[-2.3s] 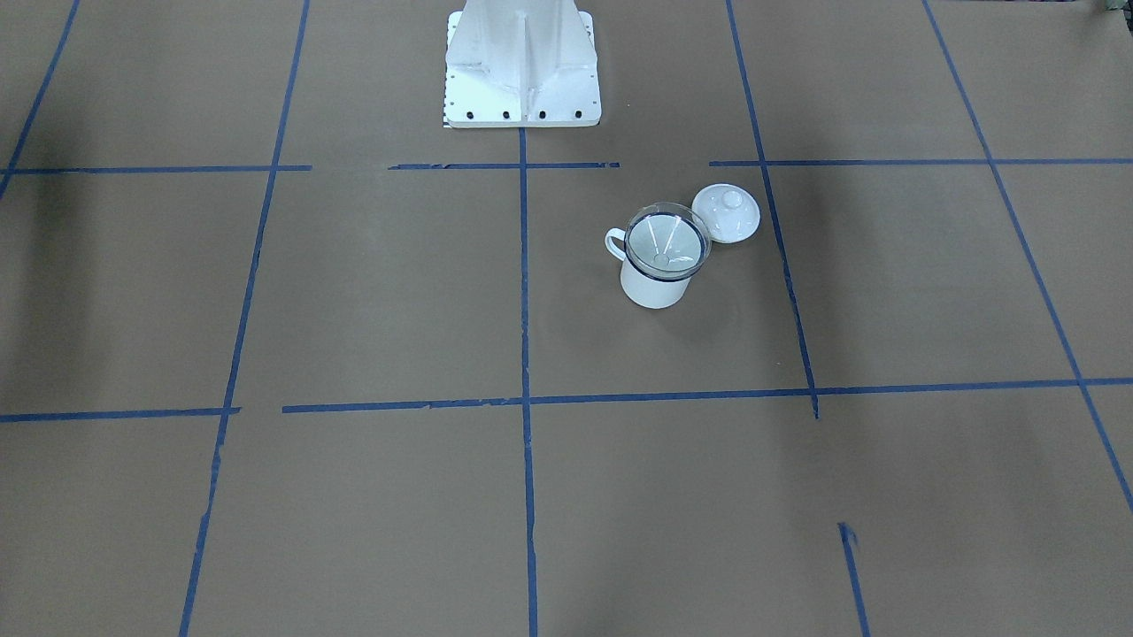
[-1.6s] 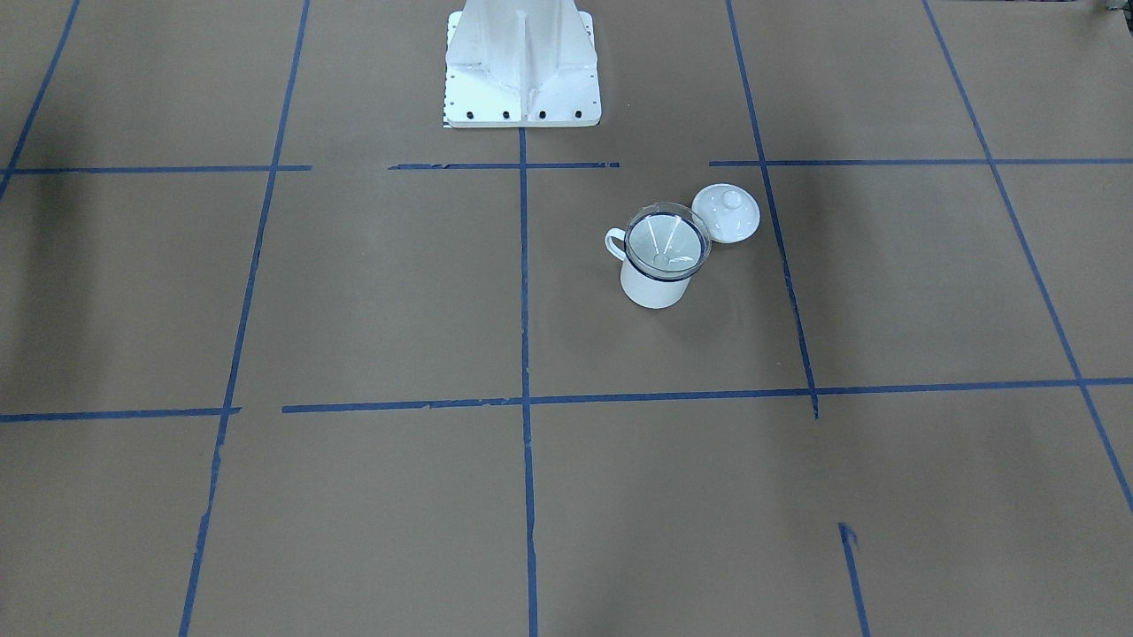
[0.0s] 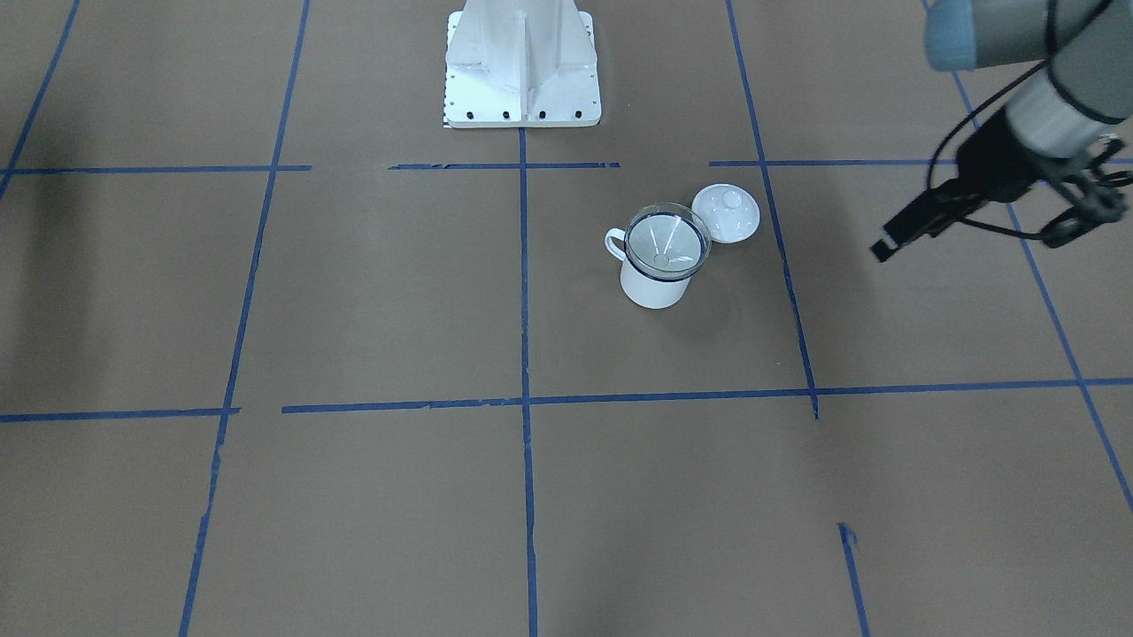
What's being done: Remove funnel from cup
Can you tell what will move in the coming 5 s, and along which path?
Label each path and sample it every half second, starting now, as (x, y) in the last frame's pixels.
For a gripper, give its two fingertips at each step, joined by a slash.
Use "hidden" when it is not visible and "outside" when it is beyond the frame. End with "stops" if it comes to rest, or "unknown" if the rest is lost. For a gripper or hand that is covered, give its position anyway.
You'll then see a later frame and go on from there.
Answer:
clear plastic funnel: (667, 242) (667, 242) (667, 242) (667, 242) (670, 238) (674, 231) (711, 313) (752, 405) (755, 451) (736, 471) (730, 478)
robot's left gripper: (898, 236)/(851, 260) (725, 231)/(680, 267) (670, 245)/(631, 280) (662, 256)/(628, 286) (648, 269)/(641, 276) (647, 256)/(645, 258) (695, 285)/(693, 286) (737, 400)/(735, 401) (754, 491)/(753, 492) (731, 481)/(731, 482) (743, 454)/(735, 468)

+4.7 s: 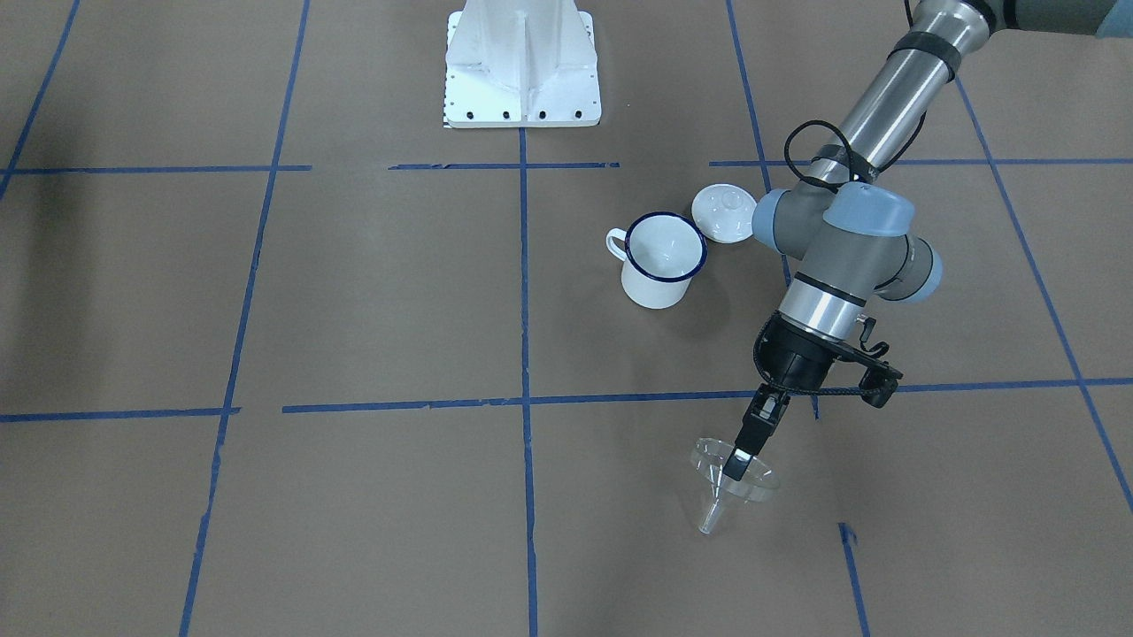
robot's left gripper: (732, 478)/(730, 483) (755, 419)/(740, 437) (818, 299)/(784, 324) (815, 219)/(776, 246) (767, 192)/(728, 220) (751, 196)/(714, 222) (752, 200)/(716, 224) (752, 195)/(718, 217) (742, 198)/(718, 214) (737, 196)/(721, 206) (756, 165)/(740, 176)

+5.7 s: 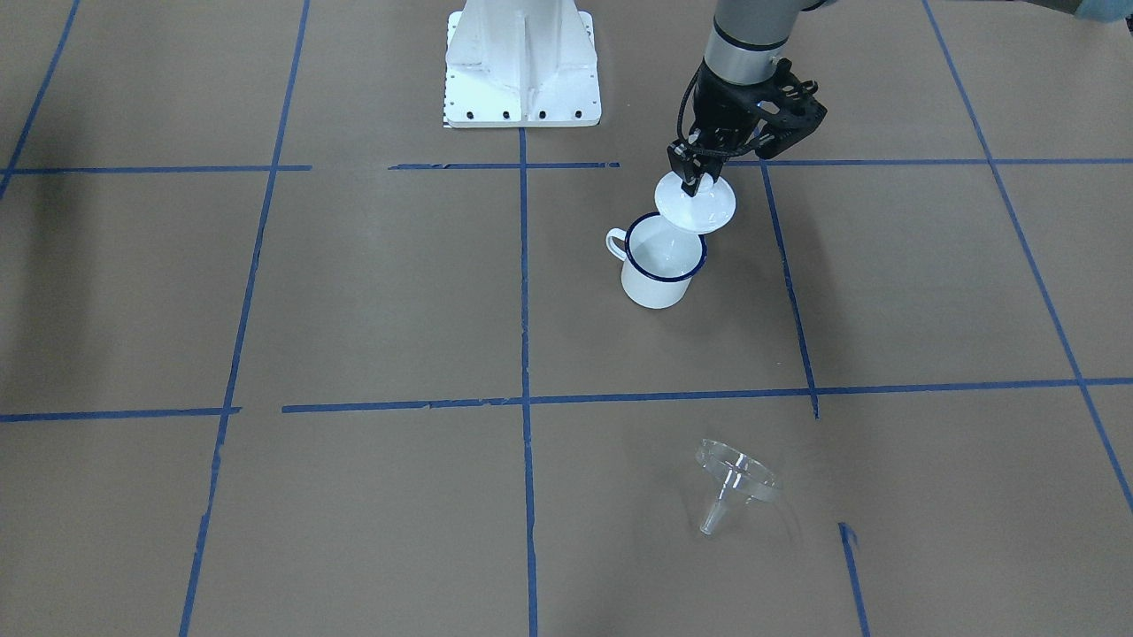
white lid with knob: (694, 200) (678, 220) (668, 236) stops
robot's left gripper: (699, 190)/(680, 201) (682, 214)/(663, 225) (681, 218)/(661, 229) (681, 230)/(661, 241) (681, 234)/(662, 245) (681, 232)/(661, 244) (692, 224)/(654, 246) (703, 216)/(650, 245) (799, 231)/(735, 250) (1069, 252)/(988, 260) outside

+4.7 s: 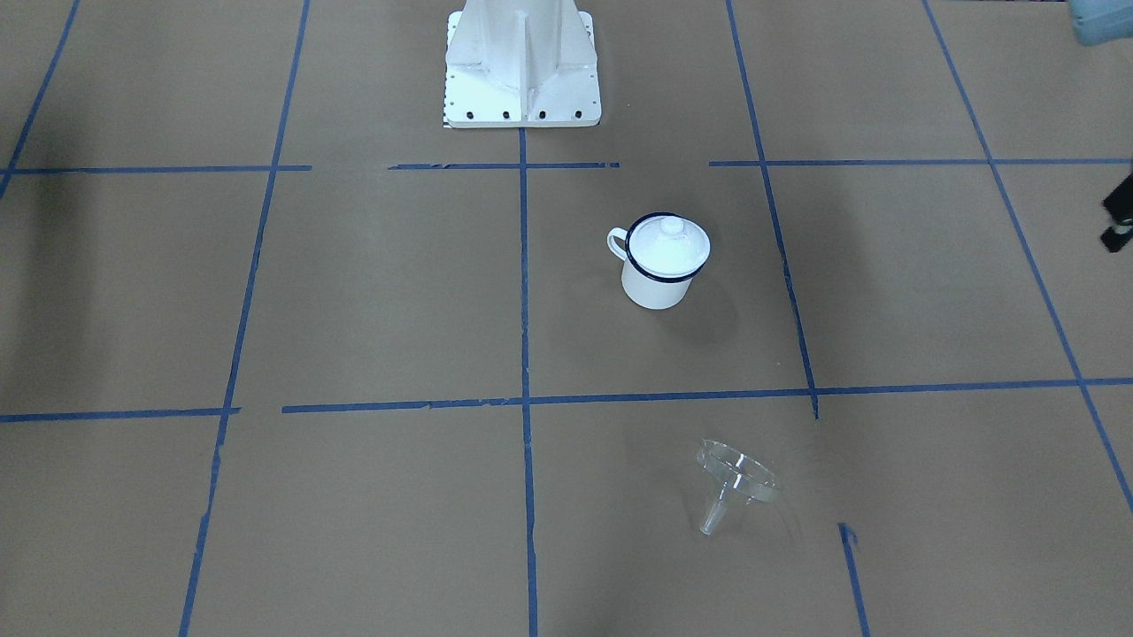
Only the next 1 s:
robot's left gripper: outside/(1101, 252) outside outside

